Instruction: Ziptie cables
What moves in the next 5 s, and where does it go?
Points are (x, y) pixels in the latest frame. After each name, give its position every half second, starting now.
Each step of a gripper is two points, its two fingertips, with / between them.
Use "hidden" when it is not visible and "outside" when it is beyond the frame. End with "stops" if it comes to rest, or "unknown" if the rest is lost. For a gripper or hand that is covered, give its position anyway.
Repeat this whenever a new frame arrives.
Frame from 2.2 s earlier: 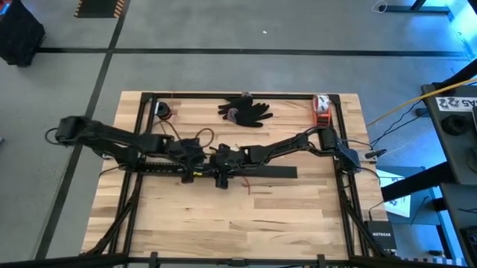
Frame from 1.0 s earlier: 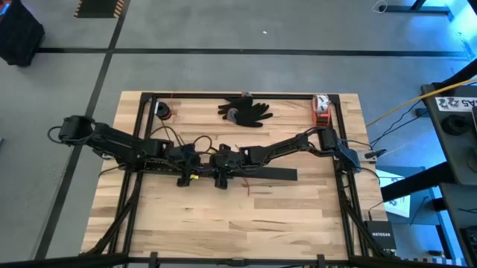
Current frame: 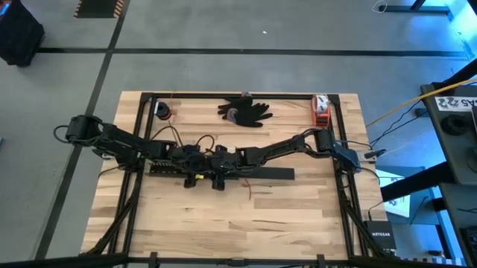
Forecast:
black zip tie: (183, 157) (184, 159) (185, 162) (186, 164) (183, 164) (184, 165) (186, 167) (187, 168) (189, 168) (192, 168) (188, 163)
thin red and white cables: (244, 173) (245, 174) (246, 174) (247, 175) (247, 178) (248, 180) stops
robot's left gripper: (207, 167)/(206, 178) (210, 161)/(209, 175) (196, 163)/(195, 176) (199, 168)/(198, 179) (201, 171)/(200, 180) (201, 174)/(200, 183) (203, 176)/(200, 188) (203, 175)/(202, 184) (203, 176)/(202, 188) (204, 175)/(203, 184) (211, 175)/(209, 187)

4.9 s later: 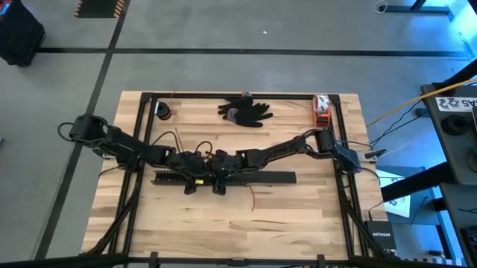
black zip tie: (188, 164) (188, 161) (188, 161) (188, 161) (189, 159) (188, 159) (186, 162) (183, 165) (188, 160) (183, 157) (180, 156)
robot's left gripper: (209, 176)/(207, 187) (205, 168)/(203, 180) (200, 160)/(200, 172) (198, 164)/(197, 174) (198, 169)/(198, 170) (194, 179)/(194, 179) (183, 188)/(183, 188) (180, 190)/(180, 191) (179, 183)/(179, 187) (175, 166)/(176, 171) (177, 169)/(178, 176)

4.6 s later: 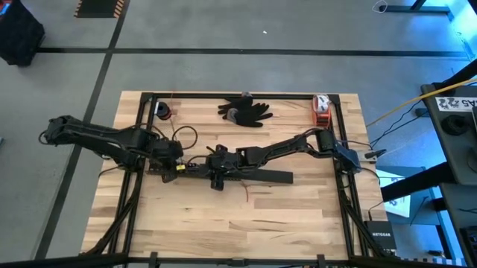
robot's left gripper: (176, 163)/(177, 168) (174, 169)/(174, 178) (173, 158)/(173, 166) (168, 169)/(167, 179) (170, 166)/(169, 177) (184, 167)/(182, 178) stops
robot's right gripper: (206, 176)/(208, 166) (207, 176)/(209, 166) (206, 176)/(208, 166) (207, 176)/(209, 166) (203, 176)/(205, 166) (203, 176)/(205, 165) (191, 171)/(193, 158) (181, 164)/(183, 155) (178, 169)/(179, 161) (176, 165)/(177, 159) (177, 171)/(177, 171)

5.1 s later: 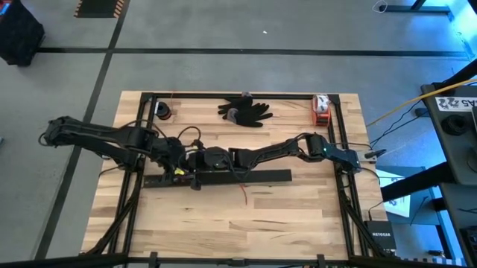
black slotted cable duct with cover: (216, 179) (214, 176) (209, 176) (209, 173) (212, 171) (211, 170) (181, 159) (190, 157) (189, 150) (190, 155) (193, 154)
black zip tie: hidden hidden hidden hidden (175, 167) (173, 167) (143, 161) (157, 162) (157, 154) (158, 162) (160, 162)
thin red and white cables: (239, 179) (237, 178) (234, 176) (235, 173) (238, 171) (239, 169) (208, 150) (218, 147) (218, 140) stops
robot's left gripper: (182, 163)/(181, 174) (178, 153)/(179, 164) (183, 157)/(183, 167) (186, 152)/(189, 159) (188, 152)/(191, 157) (179, 149)/(182, 156) (177, 148)/(176, 160) (186, 144)/(182, 157) (192, 140)/(187, 153) (194, 137)/(190, 152) (191, 135)/(190, 149)
robot's right gripper: (177, 171)/(177, 171) (178, 171)/(178, 171) (185, 174)/(185, 174) (184, 169)/(184, 169) (187, 167)/(187, 167) (188, 168)/(188, 168) (188, 167)/(189, 162) (189, 163)/(189, 157) (189, 155)/(188, 150) (187, 158)/(186, 153) (197, 151)/(196, 146)

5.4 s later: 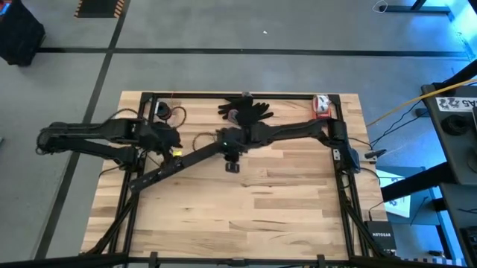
black slotted cable duct with cover: (197, 156) (202, 155) (206, 154) (204, 150) (200, 146) (196, 144) (190, 152) (192, 150) (198, 147) (202, 153) (205, 157)
black zip tie: (162, 167) (168, 165) (173, 163) (175, 166) (177, 171) (177, 175) (166, 178) (166, 174) (173, 167) (180, 176) (185, 182)
thin red and white cables: (224, 143) (227, 144) (230, 146) (227, 139) (222, 131) (217, 127) (216, 140) (216, 138) (221, 135) (222, 139) (223, 140)
robot's left gripper: (182, 147)/(183, 158) (186, 152)/(191, 159) (186, 149)/(192, 155) (187, 148)/(192, 155) (178, 148)/(183, 156) (176, 144)/(181, 152) (175, 143)/(180, 152) (176, 143)/(180, 152) (174, 146)/(178, 155) (166, 151)/(170, 160) (162, 146)/(168, 155)
robot's right gripper: (223, 157)/(223, 152) (215, 162)/(216, 158) (191, 165)/(194, 159) (175, 155)/(181, 150) (179, 157)/(179, 157) (190, 163)/(190, 163) (179, 159)/(181, 157) (176, 150)/(182, 143) (184, 135)/(184, 135) (193, 144)/(193, 144) (196, 151)/(196, 151)

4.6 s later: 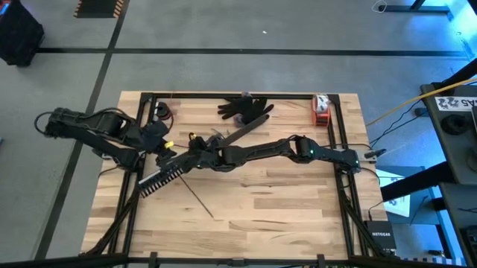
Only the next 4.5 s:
black zip tie: (182, 179) (186, 182) (183, 181) (185, 186) stops
robot's left gripper: (165, 152)/(170, 162) (162, 140)/(168, 149) (164, 140)/(168, 148) (165, 141)/(169, 150) (166, 128)/(172, 135) (158, 127)/(163, 135) (171, 129)/(175, 137) (174, 162)/(178, 174) (178, 172)/(182, 183) (181, 169)/(186, 179)
robot's right gripper: (194, 145)/(194, 145) (198, 153)/(198, 153) (192, 151)/(192, 151) (188, 155)/(190, 153) (174, 167)/(176, 162) (191, 155)/(194, 149) (221, 153)/(222, 147) (228, 142)/(228, 136) stops

